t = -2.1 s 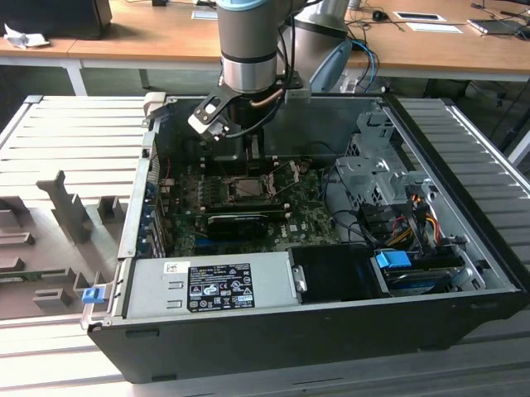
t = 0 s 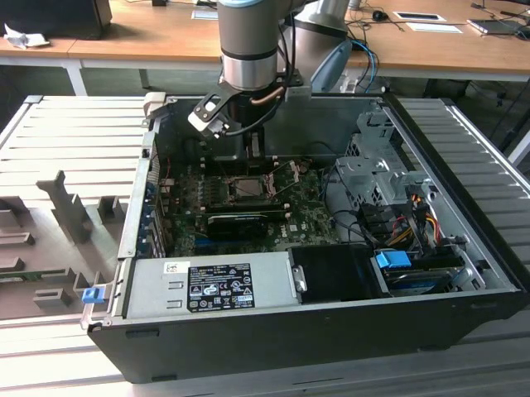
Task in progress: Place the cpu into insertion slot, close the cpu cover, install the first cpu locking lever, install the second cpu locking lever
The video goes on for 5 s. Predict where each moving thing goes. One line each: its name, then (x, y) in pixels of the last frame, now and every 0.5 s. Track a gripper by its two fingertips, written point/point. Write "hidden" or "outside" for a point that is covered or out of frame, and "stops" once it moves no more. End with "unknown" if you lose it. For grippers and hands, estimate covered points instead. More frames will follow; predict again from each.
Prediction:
gripper: (255, 178)/(255, 177) (255, 173)/(255, 172) (258, 170)/(258, 170) (258, 169)/(258, 169) (258, 169)/(258, 169) (258, 168)/(258, 168) (260, 168)/(260, 168) stops

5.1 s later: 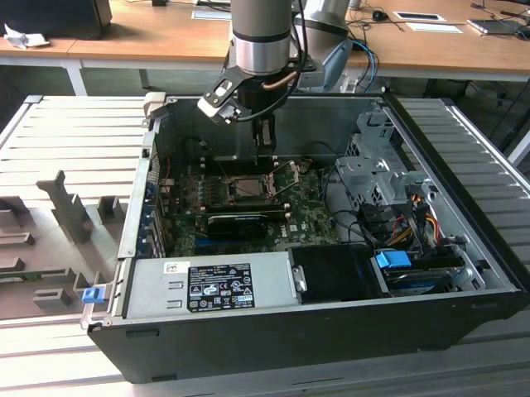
gripper: (264, 168)/(263, 168) (264, 168)/(264, 168) (266, 167)/(266, 167) (275, 167)/(275, 167) (285, 167)/(284, 166) (294, 166)/(293, 166) (297, 168)/(297, 167) (305, 169)/(305, 168) (308, 173)/(308, 173) (304, 174)/(304, 174) (302, 174)/(301, 174)

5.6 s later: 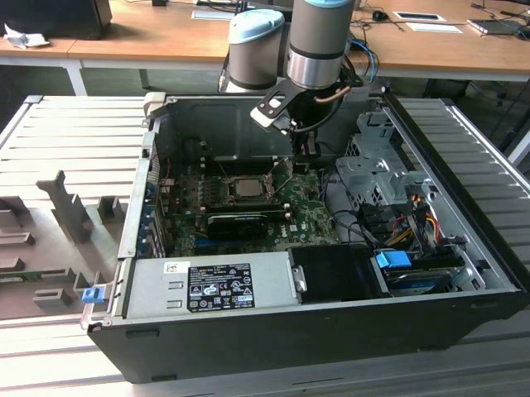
metal CPU socket cover: (280, 176) (279, 176) (278, 176) (277, 176) (277, 175) (275, 175) (274, 175) (273, 175) (272, 175) (270, 175) (266, 177)
gripper: (299, 175)/(299, 174) (298, 175)/(298, 174) (296, 175)/(296, 174) (294, 175)/(294, 175) (293, 175)/(293, 175) (290, 175)/(290, 175) (288, 175)/(288, 175) (286, 175)/(286, 175) (284, 175)/(284, 175) (282, 175)/(282, 175) (280, 175)/(280, 175)

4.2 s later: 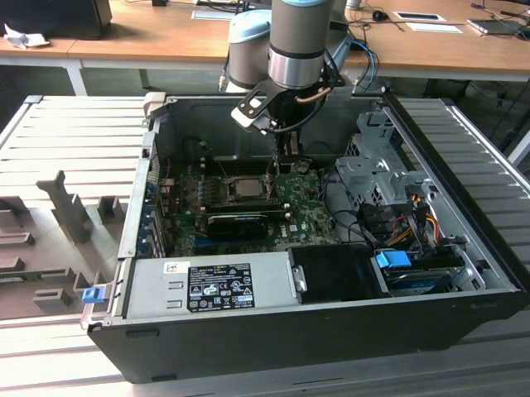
metal CPU socket cover: (272, 175) (269, 175) (260, 181) (249, 189) stops
gripper: (284, 175)/(284, 175) (281, 175)/(281, 175) (279, 175)/(279, 175) (277, 176)/(276, 175) (275, 176)/(275, 175) (272, 176)/(272, 175) (270, 176)/(270, 176) (268, 176)/(268, 176) (266, 176)/(266, 176) (264, 176)/(264, 176) (259, 177)/(259, 177)

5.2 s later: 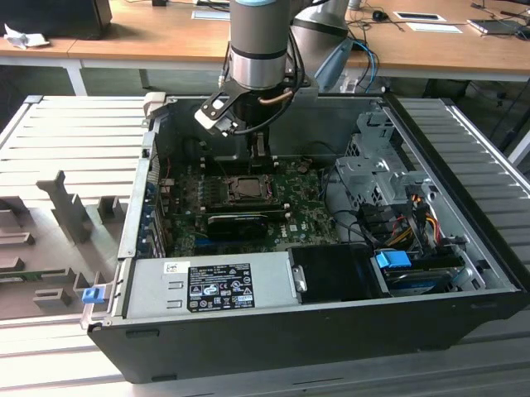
gripper: (257, 177)/(257, 177) (252, 179)/(252, 179) (249, 179)/(249, 179) (247, 179)/(247, 179) (246, 179)/(246, 179) (246, 179)/(246, 178) (246, 177)/(246, 177) (247, 176)/(246, 176) (247, 175)/(247, 175) (247, 170)/(247, 170) (247, 163)/(247, 163)

